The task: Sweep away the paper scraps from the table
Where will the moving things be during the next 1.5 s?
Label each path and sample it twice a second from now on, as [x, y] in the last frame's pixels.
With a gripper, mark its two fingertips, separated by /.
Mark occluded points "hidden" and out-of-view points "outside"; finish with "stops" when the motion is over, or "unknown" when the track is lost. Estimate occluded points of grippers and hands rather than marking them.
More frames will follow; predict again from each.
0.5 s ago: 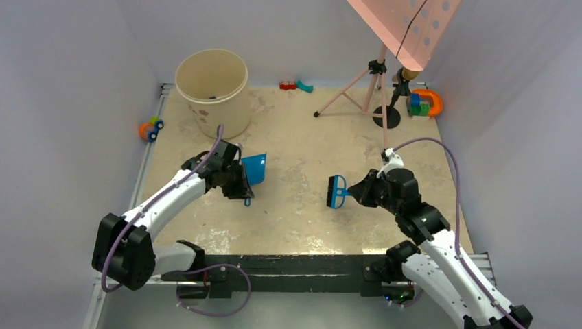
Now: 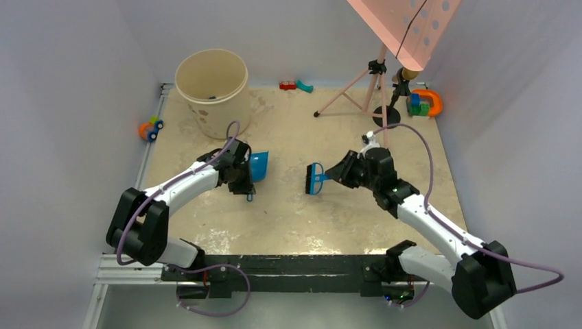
robot's left gripper: [250, 192]/[253, 192] [250, 190]/[254, 189] [234, 187]/[259, 185] [193, 191]/[221, 192]
robot's right gripper: [326, 172]/[330, 174] [338, 161]/[356, 166] [356, 165]/[375, 167] [380, 170]/[399, 166]

